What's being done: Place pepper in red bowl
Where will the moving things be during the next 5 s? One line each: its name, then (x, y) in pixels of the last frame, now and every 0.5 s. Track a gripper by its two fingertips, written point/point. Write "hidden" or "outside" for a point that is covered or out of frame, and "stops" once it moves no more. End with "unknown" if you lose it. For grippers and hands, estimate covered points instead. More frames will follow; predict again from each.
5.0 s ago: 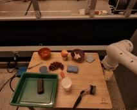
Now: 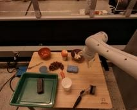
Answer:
robot's right gripper: (89, 68)/(79, 56) (86, 67)/(76, 56) (82, 66)/(71, 55) (80, 65)/(69, 55) (79, 65)/(68, 56) (77, 66)/(66, 57) (76, 67)/(65, 58) (75, 68)/(63, 60) (74, 70)/(62, 63) (73, 72)/(61, 65) (72, 73)/(61, 67)

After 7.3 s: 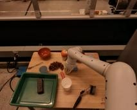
red chili pepper: (64, 78) (64, 78) (64, 78) (64, 78) (64, 78) (64, 78) (64, 78) (64, 79) (63, 80) (61, 82) (61, 82)
white cup: (67, 84) (67, 84) (67, 84) (67, 84) (67, 84) (67, 84) (67, 84) (67, 84) (68, 85) (70, 86) (70, 86)
robot's right gripper: (69, 76)/(63, 73) (71, 76)/(60, 70) (71, 76)/(60, 71) (72, 77)/(60, 72) (72, 78)/(60, 73) (72, 79)/(60, 75) (74, 79)/(61, 75) (72, 78)/(64, 76) (68, 77)/(66, 77) (69, 78)/(66, 77) (70, 78)/(64, 76)

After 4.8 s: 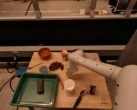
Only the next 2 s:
robot's right gripper: (70, 78)/(65, 76) (72, 78)/(62, 75) (73, 79)/(60, 75) (72, 79)/(59, 76) (71, 80)/(58, 77)

